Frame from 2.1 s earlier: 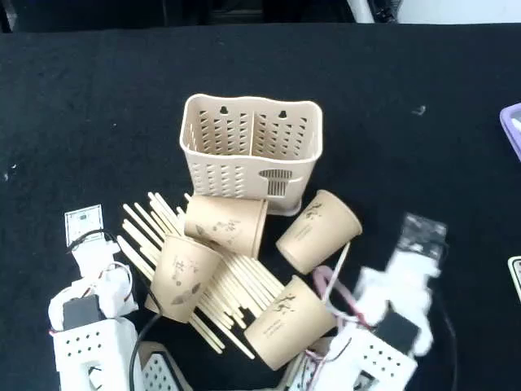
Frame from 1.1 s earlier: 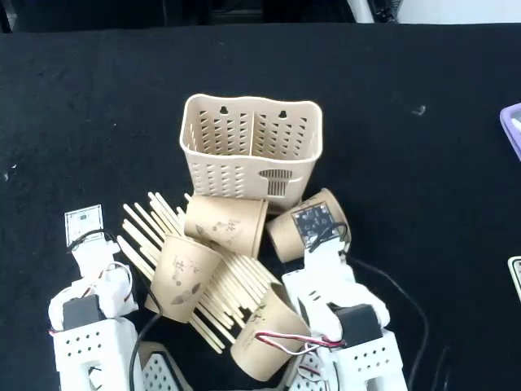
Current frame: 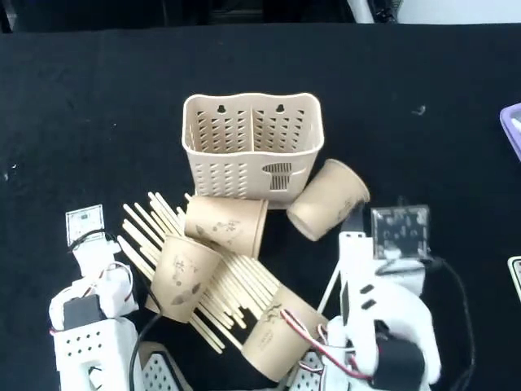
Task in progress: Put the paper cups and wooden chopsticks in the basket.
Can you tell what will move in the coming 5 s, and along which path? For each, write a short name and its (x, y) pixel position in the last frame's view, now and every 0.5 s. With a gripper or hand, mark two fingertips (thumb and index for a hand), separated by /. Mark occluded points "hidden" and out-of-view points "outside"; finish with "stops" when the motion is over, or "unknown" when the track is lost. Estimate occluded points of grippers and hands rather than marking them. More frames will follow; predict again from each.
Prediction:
brown paper cup: (329, 200) (329, 200) (329, 200) (329, 200) (327, 202) (322, 208) (322, 209) (323, 209) (326, 207) (336, 201) (337, 176)
right gripper: (359, 202)/(402, 198) (353, 185)/(394, 173) (348, 174)/(386, 155) (345, 188)/(376, 163) (338, 197)/(361, 170) (336, 203)/(348, 187) (336, 204)/(345, 193) (337, 204)/(345, 194) (339, 203)/(346, 195) (347, 201)/(355, 193) (347, 181)/(355, 173)

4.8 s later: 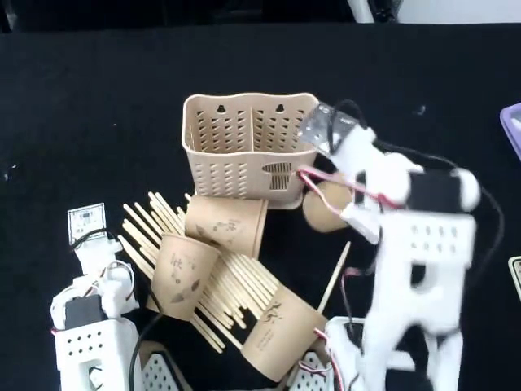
brown paper cup: (342, 197) (330, 145) (317, 92) (313, 57) (296, 113) (295, 116) (286, 130) stops
brown paper cup: (284, 333) (284, 333) (284, 333) (283, 332) (283, 332) (283, 332) (283, 332) (283, 332) (283, 332) (280, 336) (270, 345)
right gripper: (352, 200)/(360, 192) (339, 152)/(348, 144) (326, 104)/(335, 95) (320, 72)/(330, 63) (305, 124)/(313, 114) (302, 131)/(311, 115) (300, 99)/(327, 59) (319, 151)/(381, 90) (295, 224)/(346, 176) (271, 274)/(305, 240) (267, 292)/(293, 261)

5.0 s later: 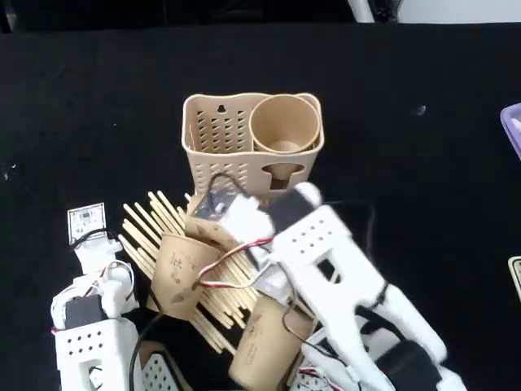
brown paper cup: (270, 345) (269, 347) (268, 348) (269, 349) (269, 349) (270, 349) (285, 331) (308, 302) (322, 284) (312, 287) (306, 288)
left gripper: (114, 273)/(122, 271) (114, 269)/(123, 268) (112, 255)/(125, 253) (110, 247)/(131, 246) (112, 257)/(136, 257) stops
right gripper: (267, 292)/(293, 261) (256, 281)/(283, 246) (250, 276)/(279, 233) (277, 255)/(312, 211) (336, 234)/(376, 205) (367, 231)/(412, 209) (375, 232)/(424, 210) (379, 239)/(431, 214) (350, 254)/(388, 204) (317, 283)/(338, 232) (292, 298)/(299, 240)
hand on the left: outside outside outside outside (168, 323)/(155, 303) (234, 345)/(236, 299) (254, 358)/(270, 306) (214, 356)/(234, 321) (69, 389)/(88, 378) outside outside

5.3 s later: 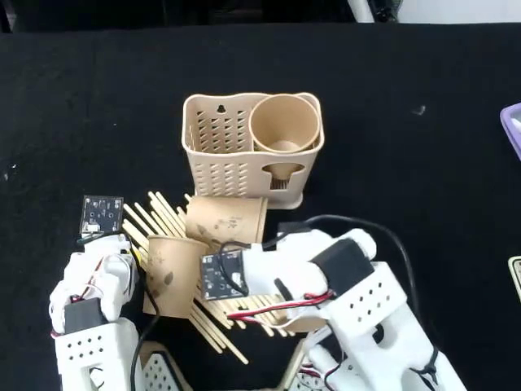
brown paper cup: (306, 288) (324, 288) (336, 275) (352, 240) (357, 232) (362, 224) (368, 219) (377, 229) (387, 239) (406, 228) (415, 152)
right gripper: (285, 295)/(285, 228) (291, 316)/(281, 257) (327, 289)/(335, 243) (357, 254)/(381, 220) (364, 245)/(388, 222) (372, 236)/(396, 225) (380, 229)/(402, 228) (386, 235)/(403, 234) (392, 241)/(405, 241) (408, 227)/(418, 226) (418, 152)/(429, 148)

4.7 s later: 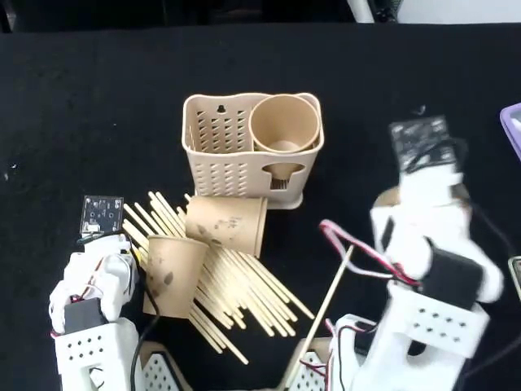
brown paper cup: (420, 212) (411, 112) (362, 69) (320, 72) (309, 88) (304, 95) (296, 117) (292, 121) (287, 124) stops
left gripper: (112, 256)/(137, 256) (112, 256)/(137, 256) (112, 256)/(137, 256) (112, 256)/(137, 256) (112, 256)/(137, 256) (112, 256)/(137, 256) (112, 256)/(137, 256) (112, 256)/(137, 256) (112, 256)/(137, 256) (85, 237)/(110, 234) (57, 203)/(95, 197)
right gripper: (420, 210)/(431, 209) (417, 112)/(428, 108) (370, 77)/(380, 70) (327, 84)/(337, 75) (317, 99)/(326, 90) (312, 106)/(322, 96) (304, 137)/(319, 118) (295, 169)/(320, 135) (286, 202)/(321, 152) (300, 229)/(332, 181) (340, 235)/(361, 214)

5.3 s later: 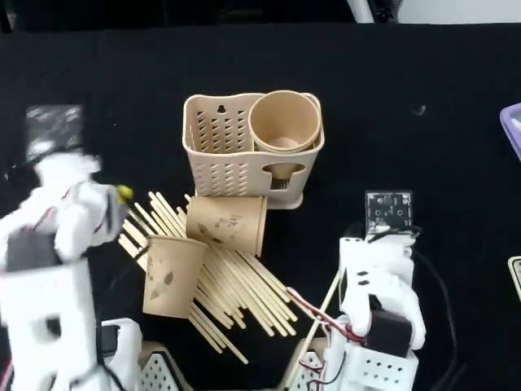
brown paper cup with leaf print: (174, 276) (174, 276) (173, 277) (169, 277) (165, 277) (158, 264) (138, 202) (117, 140) (113, 90) (175, 94) (237, 98)
brown paper cup with leaf print: (226, 225) (226, 225) (226, 225) (225, 224) (224, 224) (222, 223) (216, 222) (209, 221) (204, 221) stops
left gripper: (75, 194)/(130, 192) (125, 228)/(172, 265) (151, 231)/(165, 276) (158, 236)/(162, 271) (160, 244)/(162, 265) (158, 242)/(159, 251) (144, 197)/(150, 202) (130, 152)/(141, 154) (131, 116)/(146, 115) (194, 116)/(207, 118) (256, 116)/(267, 121)
right gripper: (356, 227)/(381, 225) (354, 235)/(378, 233) stops

